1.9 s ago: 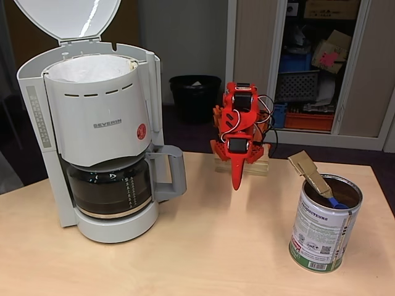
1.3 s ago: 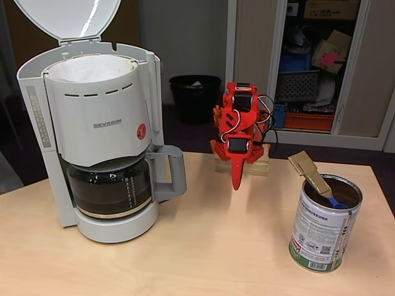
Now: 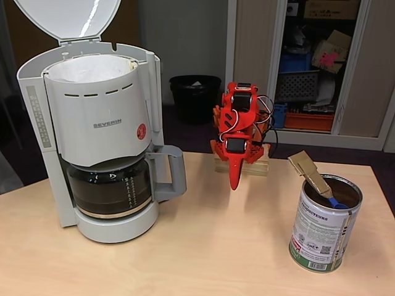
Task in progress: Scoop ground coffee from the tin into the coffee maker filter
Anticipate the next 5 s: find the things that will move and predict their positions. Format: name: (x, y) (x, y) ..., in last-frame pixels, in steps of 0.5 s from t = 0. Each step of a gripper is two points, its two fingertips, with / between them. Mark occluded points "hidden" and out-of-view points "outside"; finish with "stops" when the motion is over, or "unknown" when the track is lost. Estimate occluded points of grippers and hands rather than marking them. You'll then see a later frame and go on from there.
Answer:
blue scoop with taped handle: (318, 183) (318, 183) (318, 183) (318, 183) (318, 183) (318, 183) (318, 183) (319, 183) (320, 182) (325, 176) (323, 173)
gripper: (235, 188)/(235, 188) (242, 190)/(242, 190) (260, 183)/(260, 178) (273, 159)/(278, 152) (287, 164)/(296, 157) (295, 173)/(305, 168) (300, 179)/(310, 174) (304, 180)/(309, 177) (308, 176)/(308, 176) (318, 166)/(319, 166) (310, 163)/(311, 163)

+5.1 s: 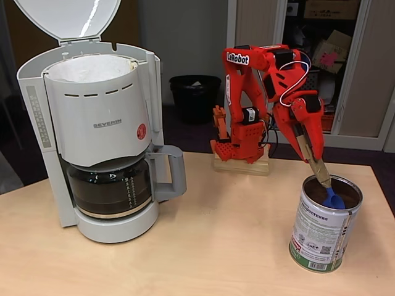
blue scoop with taped handle: (322, 173) (322, 178) (320, 180) (326, 182) (333, 181) (336, 177) (343, 171) (347, 169) (343, 167) (336, 162) (330, 148)
gripper: (312, 161)/(313, 161) (316, 167)/(317, 166) (310, 169)/(312, 169) (325, 174)/(326, 174) (336, 175)/(338, 174) (336, 166)/(338, 166) (338, 157)/(339, 157) (350, 156)/(351, 156) (343, 154)/(344, 154) (331, 149)/(332, 149) (326, 142)/(327, 141)

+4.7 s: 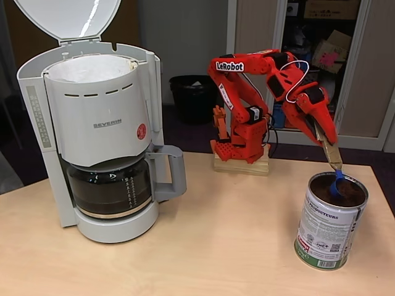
blue scoop with taped handle: (333, 160) (328, 141) (323, 121) (318, 102) (266, 70) (207, 41) (170, 30) (151, 32) (131, 35) (123, 32) (117, 37)
gripper: (329, 146)/(330, 146) (329, 136)/(330, 135) (331, 118)/(331, 117) (316, 89)/(316, 87) (266, 59)/(266, 58) (219, 33)/(219, 32) (174, 27)/(174, 25) (146, 17)/(145, 15) (146, 28)/(145, 27) (143, 24)/(142, 23) (128, 26)/(128, 26)

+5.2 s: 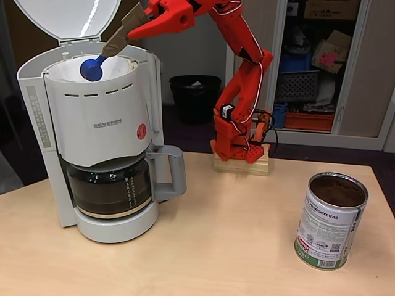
blue scoop with taped handle: (116, 41) (119, 47) (119, 39) (122, 30) (123, 20) (153, 10) (220, 32) (276, 59) (305, 98) (316, 129) (325, 145)
gripper: (128, 34)/(127, 34) (130, 37)/(130, 37) (128, 22)/(128, 23) (138, 15)/(137, 16) (135, 3)/(134, 3) outside (243, 27)/(242, 26) (282, 59)/(282, 58) (311, 92)/(311, 91) (316, 122)/(316, 121) (322, 133)/(323, 132)

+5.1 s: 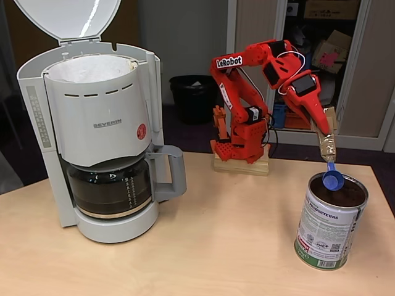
blue scoop with taped handle: (328, 149) (335, 164) (336, 178) (341, 185) (340, 187) (337, 187) stops
gripper: (326, 136)/(326, 136) (333, 150)/(334, 150) (335, 167)/(336, 167) (341, 177)/(341, 177) (336, 178)/(337, 178) (332, 180)/(332, 180) (330, 180)/(330, 181) (326, 181)/(326, 182) (315, 176)/(315, 176) (288, 170)/(288, 170) (259, 175)/(259, 175)

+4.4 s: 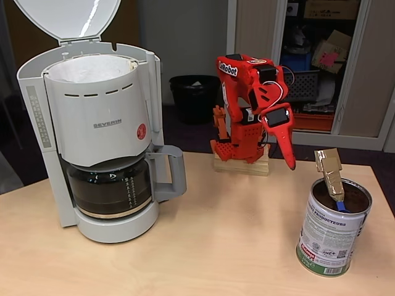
gripper: (295, 169)/(294, 168) (266, 173)/(266, 173) (238, 177)/(238, 177) (230, 185)/(230, 185) (234, 189)/(234, 189) stops

